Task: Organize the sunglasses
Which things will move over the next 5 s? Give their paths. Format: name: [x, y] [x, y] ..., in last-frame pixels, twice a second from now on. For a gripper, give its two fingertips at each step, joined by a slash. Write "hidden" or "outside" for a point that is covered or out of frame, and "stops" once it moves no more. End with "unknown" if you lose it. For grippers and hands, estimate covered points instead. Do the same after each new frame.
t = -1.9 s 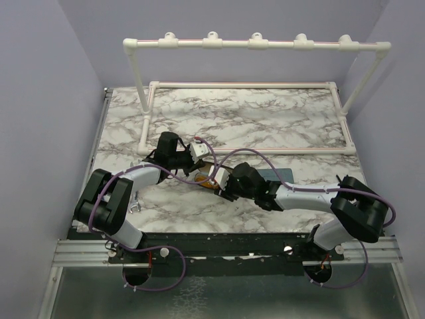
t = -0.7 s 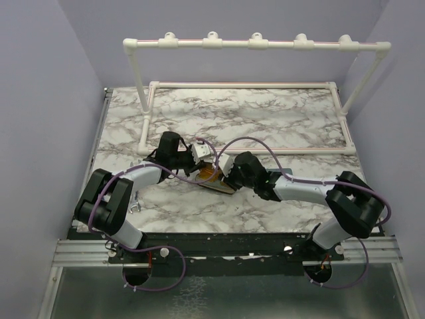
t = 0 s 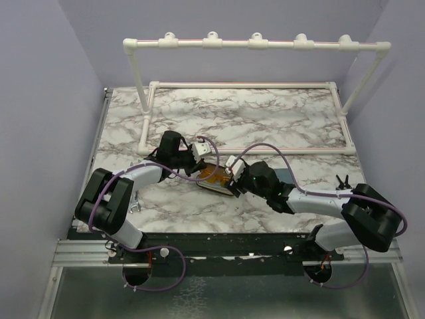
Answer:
orange-lens sunglasses: [217, 178] [217, 178] [217, 179] [217, 179] [217, 182] [216, 183] [217, 183] [218, 182] [217, 185] stops
robot's right gripper: [224, 184]/[232, 170] [217, 188]/[224, 173] [217, 182]/[220, 172] [217, 179]/[219, 175] [215, 184]/[216, 182] [215, 186]/[216, 183] [216, 181]/[218, 174] [221, 175]/[223, 169] [220, 180]/[222, 177] [220, 179]/[222, 175] [225, 191]/[232, 181]

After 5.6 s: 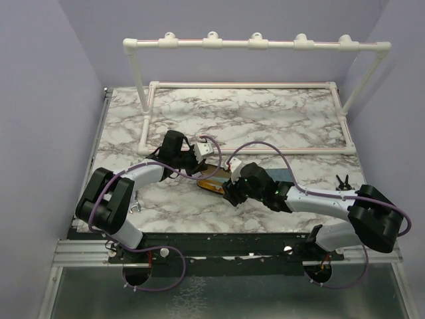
robot's right gripper: [223, 196]/[231, 187] [225, 196]/[232, 187] [227, 191]/[233, 184] [229, 184]/[236, 177] [226, 184]/[233, 174] [218, 187]/[224, 168] [215, 186]/[218, 168] [213, 185]/[215, 167] [216, 184]/[218, 166] [216, 190]/[216, 175] [214, 186]/[215, 177]

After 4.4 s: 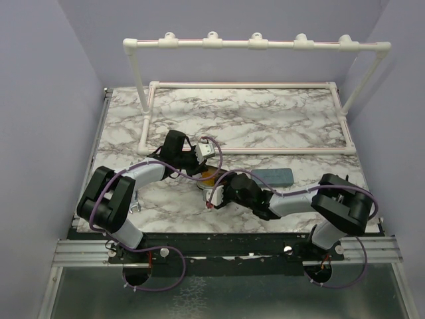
orange-lens sunglasses: [218, 181] [218, 182] [217, 184] [217, 185] [217, 185] [216, 189] [215, 191] [215, 190] [222, 181] stops
robot's right gripper: [217, 189]/[217, 175] [215, 186]/[215, 176] [215, 185]/[215, 180] [215, 185]/[215, 181] [216, 185]/[216, 182] [214, 189]/[214, 187] [214, 190]/[214, 189] [213, 188]/[213, 187] [221, 180]/[221, 179] stops

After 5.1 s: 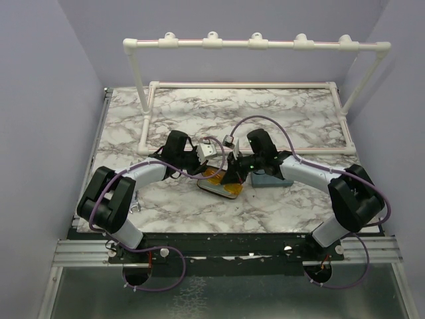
robot's right gripper: [221, 182]/[221, 182] [218, 188]/[218, 188] [215, 184]/[215, 184] [216, 187]/[216, 187] [216, 187]/[217, 185] [217, 187]/[220, 182] [219, 182]/[222, 176] [221, 173]/[227, 165] [221, 172]/[222, 171] stops

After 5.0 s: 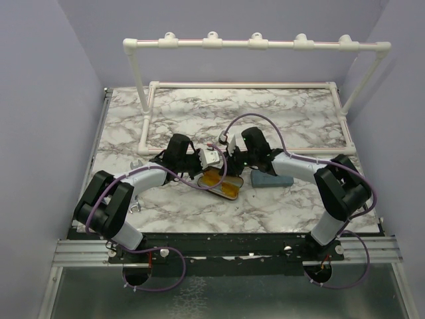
orange-lens sunglasses: [220, 183] [222, 185] [224, 183] [223, 185] [222, 183] [219, 186] [218, 189] [218, 192] stops
black hinged glasses case: [221, 183] [223, 184] [225, 180] [223, 182] [222, 181] [220, 184] [220, 188] stops
robot's left gripper: [209, 168]/[209, 168] [210, 167]/[211, 169] [206, 160]/[208, 165] [192, 164]/[193, 171] [173, 168]/[167, 184] [198, 181]/[194, 189] [199, 185]/[198, 187] [199, 183]/[199, 185] [200, 182]/[200, 183] stops

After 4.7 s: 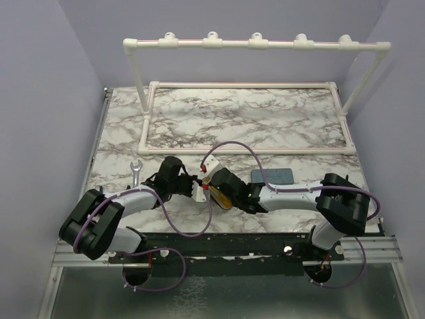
black hinged glasses case: [220, 191] [220, 190] [220, 192] [217, 196] [216, 200] [215, 197] [218, 193] [221, 190] stops
robot's left gripper: [202, 180]/[202, 181] [202, 179]/[202, 180] [204, 180]/[204, 181] [209, 181]/[209, 182] [207, 177]/[207, 178] [204, 189]/[204, 191] [207, 191]/[206, 193] [205, 173]/[203, 184] [206, 172]/[205, 180] [210, 177]/[208, 184] [212, 175]/[210, 181]
robot's right gripper: [218, 178]/[219, 177] [216, 180]/[218, 178] [210, 186]/[214, 182] [205, 194]/[209, 189] [209, 196]/[218, 186] [206, 194]/[213, 188] [211, 188]/[217, 181] [214, 189]/[220, 180] [222, 193]/[228, 184] stops

